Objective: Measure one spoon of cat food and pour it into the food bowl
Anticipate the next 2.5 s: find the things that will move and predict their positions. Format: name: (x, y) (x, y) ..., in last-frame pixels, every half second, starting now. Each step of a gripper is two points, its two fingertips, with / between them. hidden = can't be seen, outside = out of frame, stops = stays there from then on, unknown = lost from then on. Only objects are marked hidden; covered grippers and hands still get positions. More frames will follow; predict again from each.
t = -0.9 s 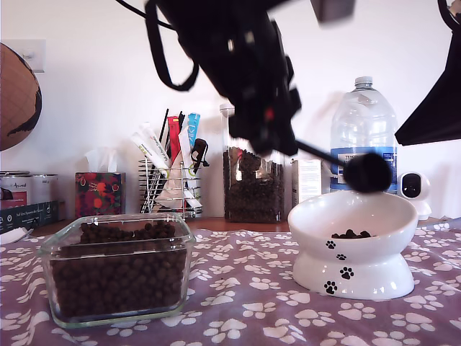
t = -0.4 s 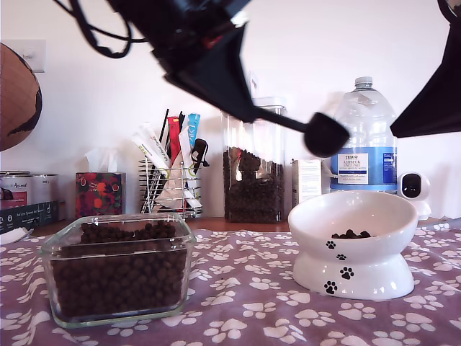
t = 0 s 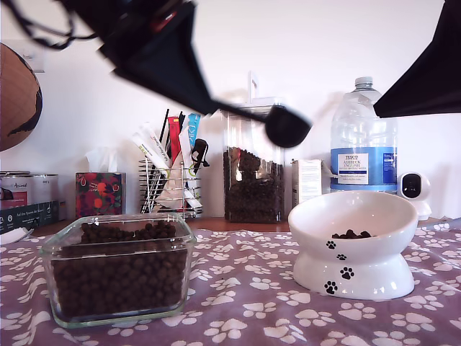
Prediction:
black measuring spoon: (268, 121) (151, 163) (119, 195) (92, 239) stops
left gripper: (216, 109)/(205, 114) (97, 146)/(86, 151) (63, 174)/(49, 180) (73, 155)/(55, 160) (83, 68)/(77, 72) outside
right gripper: (374, 106)/(378, 117) (375, 107)/(379, 117) (374, 106)/(378, 117) (378, 102)/(382, 112) (413, 97)/(416, 106) outside

